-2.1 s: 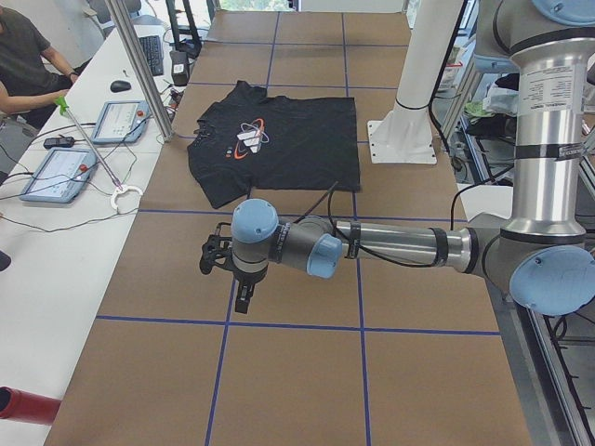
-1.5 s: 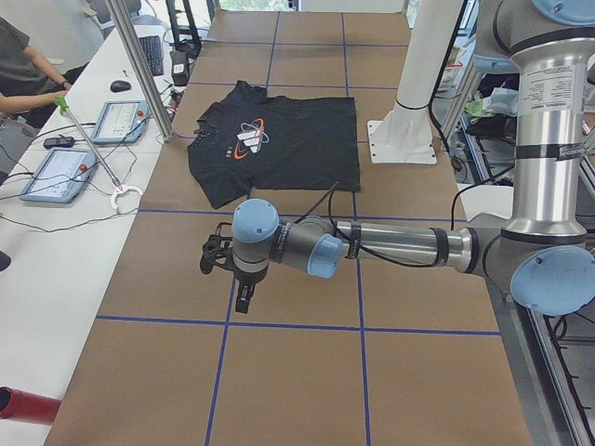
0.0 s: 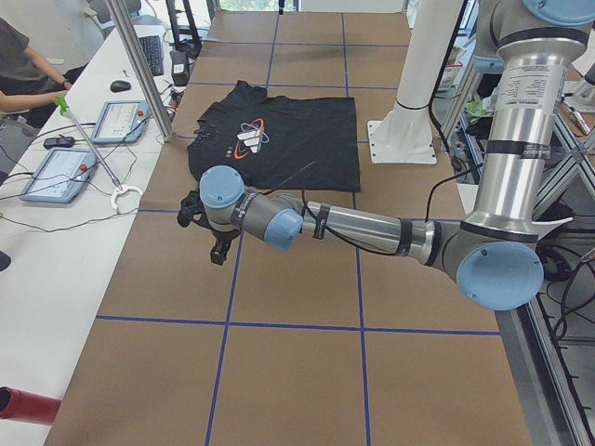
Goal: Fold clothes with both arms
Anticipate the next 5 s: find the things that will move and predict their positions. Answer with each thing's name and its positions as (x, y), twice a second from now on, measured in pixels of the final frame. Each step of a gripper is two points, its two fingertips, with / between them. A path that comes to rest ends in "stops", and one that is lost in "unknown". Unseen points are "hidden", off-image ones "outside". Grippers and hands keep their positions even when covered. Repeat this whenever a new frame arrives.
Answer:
robot's left gripper: (222, 254)/(235, 226) (202, 246)/(216, 219) (178, 244)/(189, 217) (179, 240)/(189, 214) (178, 238)/(188, 211) stops
robot's right gripper: (282, 15)/(283, 9) (265, 28)/(266, 21) (248, 48)/(249, 40) (233, 66)/(237, 59) (236, 79)/(240, 72) (240, 83)/(243, 76) (240, 84)/(242, 81) (239, 83)/(239, 82) (227, 79)/(227, 79) (225, 93)/(225, 93) (226, 111)/(226, 111)

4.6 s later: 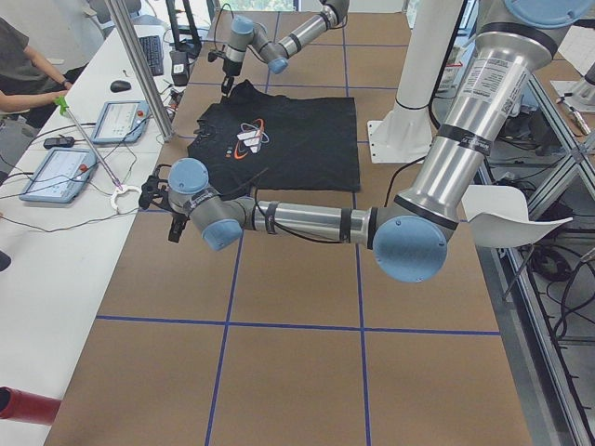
robot's left gripper: (177, 234)/(187, 208) (178, 235)/(188, 208) (182, 230)/(190, 203) (206, 199)/(211, 176) (207, 197)/(211, 177) (208, 203)/(211, 184) (212, 207)/(215, 189) (216, 207)/(219, 190) (215, 210)/(218, 193) stops
robot's right gripper: (226, 98)/(226, 98) (225, 111)/(225, 111) (218, 106)/(220, 104) (207, 88)/(214, 83) (206, 84)/(213, 80) stops

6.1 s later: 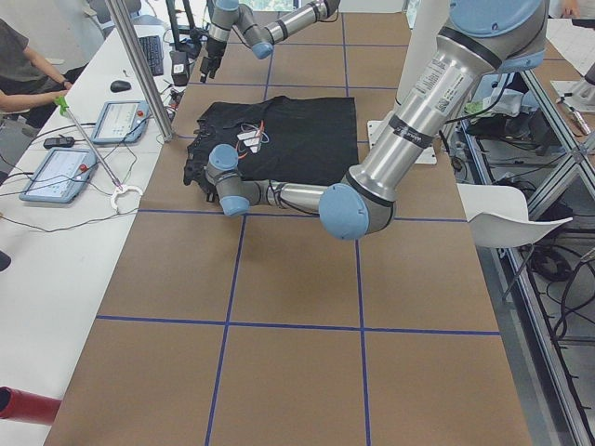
robot's left gripper: (210, 190)/(210, 190) (217, 162)/(217, 161) (227, 140)/(227, 139) (223, 141)/(223, 141) (224, 140)/(223, 132) (242, 137)/(239, 114) (271, 152)/(269, 127) (291, 159)/(288, 134) (309, 162)/(306, 137) (322, 160)/(319, 137) (328, 168)/(325, 146)
robot's right gripper: (205, 81)/(213, 78) (205, 79)/(213, 76) (209, 79)/(217, 75) (211, 79)/(219, 76) (214, 79)/(221, 76) (236, 71)/(242, 71) (270, 68)/(278, 69) (294, 71)/(300, 73) (313, 80)/(318, 81) (326, 81)/(330, 81) (343, 89)/(346, 89)

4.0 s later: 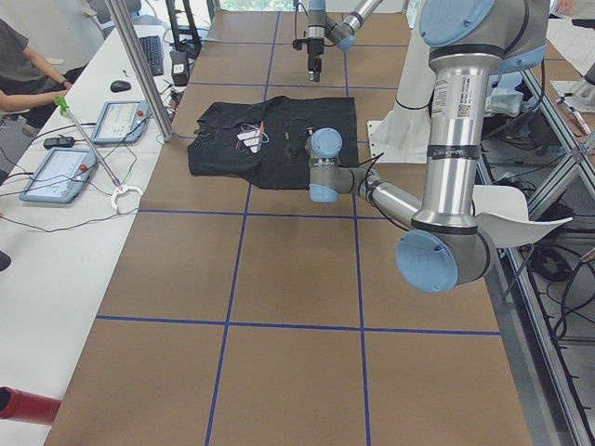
robot's left gripper: (310, 162)/(307, 137) (322, 160)/(319, 138) (328, 168)/(325, 146) (331, 168)/(328, 146) stops
robot's right gripper: (314, 81)/(319, 82) (326, 81)/(331, 82) (344, 90)/(346, 89) (351, 93)/(354, 92) (353, 97)/(355, 95) stops

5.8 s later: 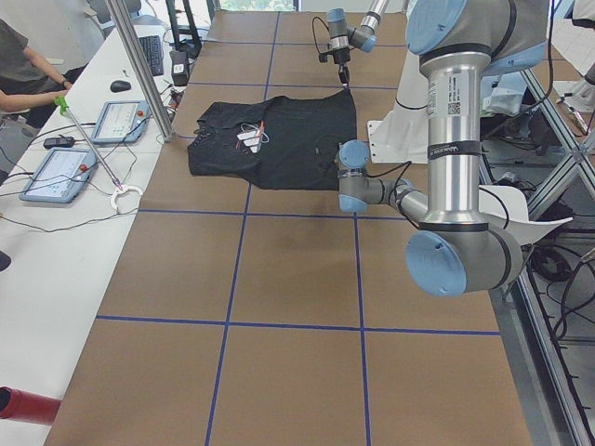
black printed T-shirt: (278, 142) (278, 142) (278, 142) (278, 142) (278, 142) (278, 142) (278, 141) (281, 139) (286, 136) (289, 136) (291, 136)
robot's left gripper: (342, 176)/(338, 153) (350, 184)/(346, 162) (352, 190)/(347, 169) (354, 188)/(349, 169) (353, 190)/(349, 173) (352, 186)/(349, 175) (352, 176)/(352, 176) (354, 160)/(354, 159) (362, 145)/(362, 145) (369, 134)/(369, 134) (363, 132)/(363, 131)
robot's right gripper: (348, 92)/(349, 92) (347, 90)/(347, 90) (346, 90)/(346, 90) (346, 91)/(346, 91) (345, 90)/(346, 90) (345, 90)/(345, 90) (344, 88)/(344, 88) (343, 80)/(343, 80) (350, 72)/(350, 73) (357, 66)/(357, 66) (345, 69)/(345, 69)

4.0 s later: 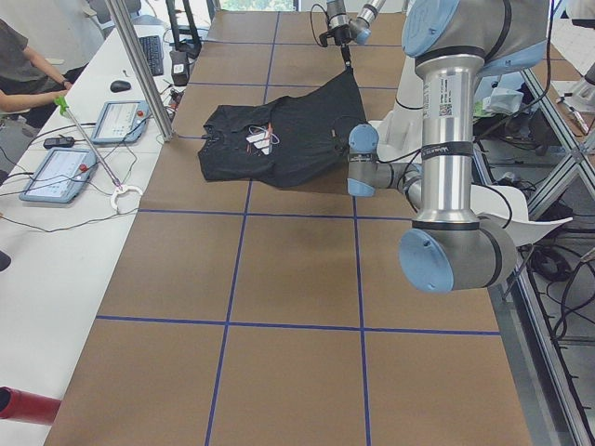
black printed T-shirt: (286, 136) (289, 136) (291, 137) (283, 138) (272, 140) (268, 140) (265, 139) (263, 139) (262, 139) (259, 138) (257, 138)
robot's left gripper: (362, 144)/(362, 144) (369, 134)/(369, 133) (362, 132)/(362, 131) (335, 133)/(335, 132) (313, 140)/(313, 140) (295, 148)/(295, 148) (276, 155)/(276, 154) (260, 161)/(260, 160) (249, 167)/(249, 166) (244, 173)/(243, 173) (230, 174)/(230, 174)
robot's right gripper: (350, 72)/(350, 72) (357, 66)/(357, 66) (344, 69)/(344, 69) (317, 78)/(317, 78) (293, 75)/(293, 75) (275, 70)/(275, 70) (259, 71)/(260, 72) (249, 75)/(249, 75) (246, 85)/(247, 86) (241, 83)/(242, 83) (237, 79)/(238, 79)

